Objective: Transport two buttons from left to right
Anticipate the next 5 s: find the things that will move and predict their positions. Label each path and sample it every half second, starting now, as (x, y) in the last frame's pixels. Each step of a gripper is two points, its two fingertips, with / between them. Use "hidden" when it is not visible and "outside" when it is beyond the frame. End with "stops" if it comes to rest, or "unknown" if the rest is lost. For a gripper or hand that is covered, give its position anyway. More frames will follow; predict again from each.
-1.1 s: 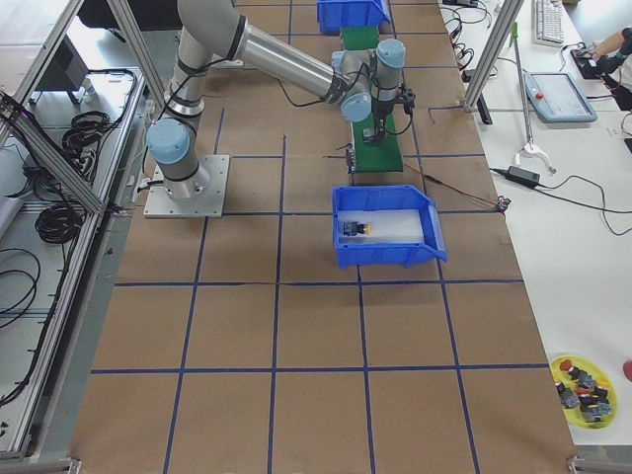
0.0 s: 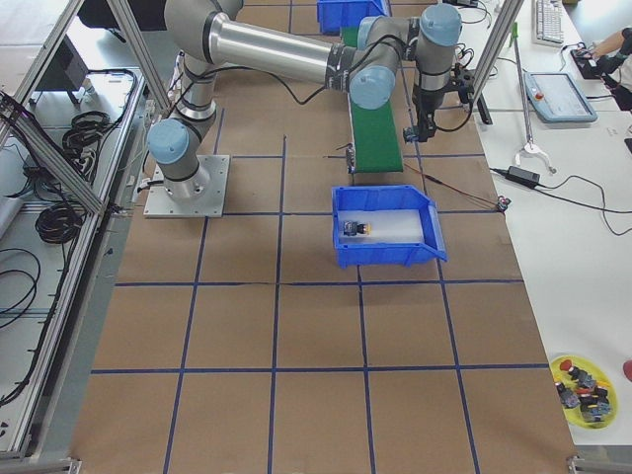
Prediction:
red-capped push button: (417, 133) (413, 167) (409, 201) (405, 219) (401, 223) (397, 227) stops
robot's right gripper: (421, 129)/(423, 140) (433, 184)/(438, 195) (416, 208)/(420, 219) (402, 218)/(405, 230) (396, 224)/(398, 235) (401, 217)/(404, 238) (408, 195)/(412, 221) (407, 136)/(414, 161) (387, 73)/(395, 93) (359, 53)/(361, 73) (341, 58)/(342, 77)

